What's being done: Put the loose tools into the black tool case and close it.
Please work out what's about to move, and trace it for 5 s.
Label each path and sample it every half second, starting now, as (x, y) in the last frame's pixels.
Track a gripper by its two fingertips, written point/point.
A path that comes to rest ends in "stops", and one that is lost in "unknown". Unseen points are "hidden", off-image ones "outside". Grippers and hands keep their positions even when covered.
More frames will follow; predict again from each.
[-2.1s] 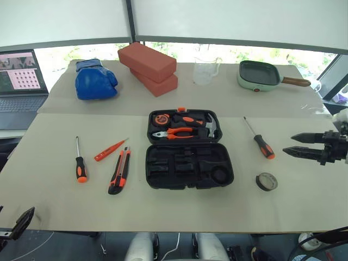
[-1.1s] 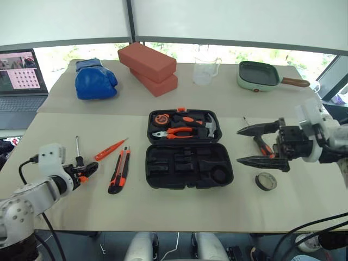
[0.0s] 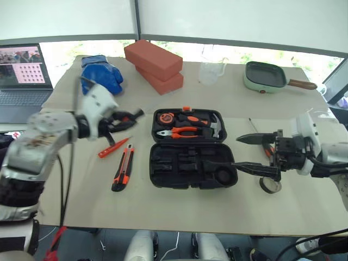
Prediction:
black and orange screwdriver: (129, 117) (182, 144) (179, 148) (177, 146) (177, 146) (178, 147) (177, 147) (175, 147) stops
black and orange screwdriver: (265, 145) (266, 145) (267, 145) (267, 145) (267, 145) (269, 146) (267, 146) (266, 145) (263, 143) (257, 138) (230, 137)
left gripper: (130, 114)/(136, 122) (170, 143)/(172, 150) (172, 146)/(171, 155) (177, 134)/(175, 142) (181, 143)/(180, 146) (185, 145)/(184, 147) (185, 136)/(184, 146) (186, 125)/(187, 145) (184, 118)/(186, 146) (165, 126)/(171, 152) (150, 137)/(159, 162)
right gripper: (236, 139)/(231, 165) (260, 148)/(248, 171) (266, 146)/(251, 167) (263, 146)/(248, 167) (264, 146)/(249, 167) (265, 148)/(249, 168) (272, 149)/(255, 164) (278, 151)/(260, 160) (280, 150)/(264, 155) (266, 144)/(258, 147) (241, 139)/(235, 146)

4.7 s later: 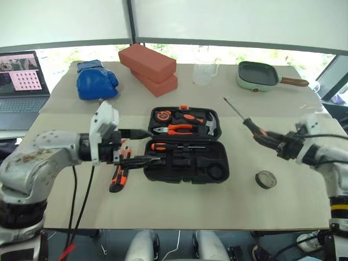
black and orange screwdriver: (251, 126) (216, 145) (201, 154) (200, 154) (200, 156) (200, 156) (202, 156) (202, 156) (204, 155) stops
orange voltage tester pen: (110, 150) (113, 149) (113, 148) (112, 148) (112, 148) (112, 148) (114, 148) (113, 147) (115, 146) (117, 141) (152, 139)
roll of black tape: (266, 179) (269, 182) (269, 182) (268, 182) (268, 182) (268, 182) (270, 183) (271, 184) stops
left gripper: (153, 134)/(163, 159) (147, 138)/(157, 164) (146, 138)/(156, 164) (147, 136)/(157, 161) (147, 134)/(158, 160) (141, 134)/(152, 158) (77, 155)/(94, 173) (78, 149)/(92, 164) (104, 137)/(112, 152) (111, 138)/(114, 146) (142, 137)/(144, 143)
right gripper: (260, 132)/(253, 137) (228, 143)/(223, 151) (212, 144)/(210, 158) (201, 143)/(200, 152) (194, 149)/(192, 152) (188, 145)/(186, 149) (200, 141)/(200, 162) (208, 142)/(207, 171) (212, 147)/(208, 176) (215, 149)/(209, 178) (220, 150)/(212, 178)

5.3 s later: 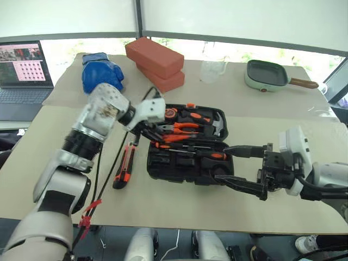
orange voltage tester pen: (175, 138) (175, 155) (174, 156) (173, 156) stops
left gripper: (163, 135)/(164, 142) (168, 151)/(167, 158) (168, 151)/(167, 158) (167, 149)/(166, 160) (170, 143)/(171, 150) (179, 151)/(178, 154) (179, 152)/(178, 154) (178, 152)/(177, 154) (177, 153)/(176, 156) (173, 153)/(172, 156) (140, 148)/(145, 155)

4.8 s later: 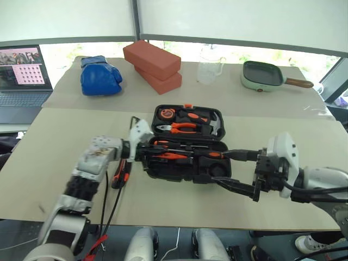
orange and black utility knife: (124, 166) (124, 166) (124, 166) (126, 165) (139, 140) (162, 144) (177, 168) stops
left gripper: (168, 148)/(167, 152) (85, 147)/(102, 162) (107, 152)/(125, 162) (124, 159)/(139, 166) (138, 135)/(145, 144) (159, 140)/(162, 148) (174, 165)/(176, 172) (173, 164)/(175, 171) (170, 158)/(171, 164) (167, 154)/(168, 159) (170, 158)/(170, 162)
right gripper: (222, 154)/(211, 178) (213, 144)/(209, 171) (208, 148)/(203, 176) (204, 154)/(199, 183) (214, 156)/(207, 185) (220, 160)/(212, 188) (222, 164)/(212, 191) (223, 163)/(212, 189) stops

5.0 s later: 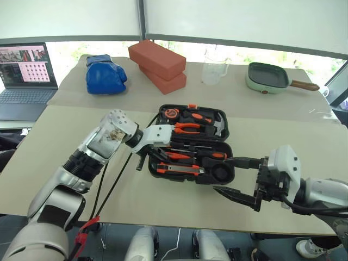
black and orange screwdriver: (177, 145) (177, 145) (177, 145) (176, 146) (176, 146) (176, 146) (176, 146) (176, 146) (176, 146) (176, 146) (171, 159)
black and orange screwdriver: (205, 154) (205, 154) (205, 154) (204, 154) (203, 154) (203, 154) (203, 154) (203, 154) (203, 154) (203, 154) (202, 167)
orange voltage tester pen: (173, 156) (173, 156) (173, 156) (172, 156) (172, 156) (172, 156) (172, 156) (172, 156) (172, 156) (172, 156) (167, 171)
orange and black utility knife: (177, 169) (181, 170) (181, 170) (179, 170) (178, 170) (178, 170) (178, 170) (178, 170) (178, 170) (178, 170) (175, 186)
roll of black tape: hidden hidden hidden hidden (273, 181) (268, 177) (232, 170) (222, 172) (221, 173) (221, 173) (222, 186)
black tool case: (192, 146) (192, 146) (192, 146) (191, 146) (190, 146) (190, 146) (190, 146) (190, 146) (190, 146) (190, 146) (187, 159)
left gripper: (170, 158)/(170, 162) (171, 159)/(172, 163) (175, 155)/(176, 159) (173, 144)/(176, 163) (173, 138)/(177, 167) (173, 137)/(177, 166) (171, 140)/(174, 169) (168, 139)/(171, 168) (142, 136)/(149, 151) (149, 145)/(149, 149) (143, 168)/(142, 172)
right gripper: (223, 160)/(213, 187) (223, 160)/(213, 187) (226, 160)/(216, 187) (267, 173)/(253, 193) (282, 180)/(265, 192) (264, 176)/(254, 181) (232, 172)/(221, 178) (217, 168)/(211, 186) (235, 147)/(228, 158) (232, 149)/(230, 153) (232, 170)/(232, 173)

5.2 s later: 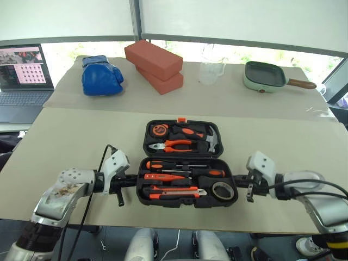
black and orange screwdriver: (170, 165) (169, 170) (168, 173) (169, 171) (171, 163) hidden hidden hidden hidden hidden hidden
black and orange screwdriver: (201, 173) (200, 178) (200, 181) (201, 180) (202, 171) hidden hidden hidden hidden hidden hidden
orange voltage tester pen: (165, 177) (164, 183) (164, 187) (165, 185) (167, 176) hidden hidden hidden hidden hidden hidden
orange and black utility knife: (173, 192) (172, 199) (172, 204) (173, 202) (175, 192) hidden hidden hidden hidden hidden hidden
roll of black tape: (222, 191) (221, 198) (220, 202) (220, 201) (221, 192) hidden hidden hidden hidden hidden hidden
black tool case: (185, 165) (184, 170) (184, 173) (185, 171) (187, 157) (181, 156) (173, 166) (171, 172) (174, 172) (177, 166) (183, 161)
left gripper: (140, 177)/(139, 182) (149, 164)/(148, 168) (162, 145)/(162, 147) (158, 145)/(157, 148) (148, 138)/(147, 141) (136, 135)/(140, 144) (120, 144)/(128, 158) (95, 148)/(110, 157) (117, 140)/(121, 145) (141, 141)/(141, 143) (147, 132)/(147, 134)
right gripper: (233, 178)/(232, 182) (232, 163)/(226, 168) (230, 140)/(217, 145) (220, 147)/(217, 150) (224, 138)/(222, 140) (231, 142)/(226, 149) (237, 158)/(229, 170) (244, 183)/(236, 201) (219, 206)/(218, 209) (208, 185)/(207, 188) (216, 177)/(215, 179)

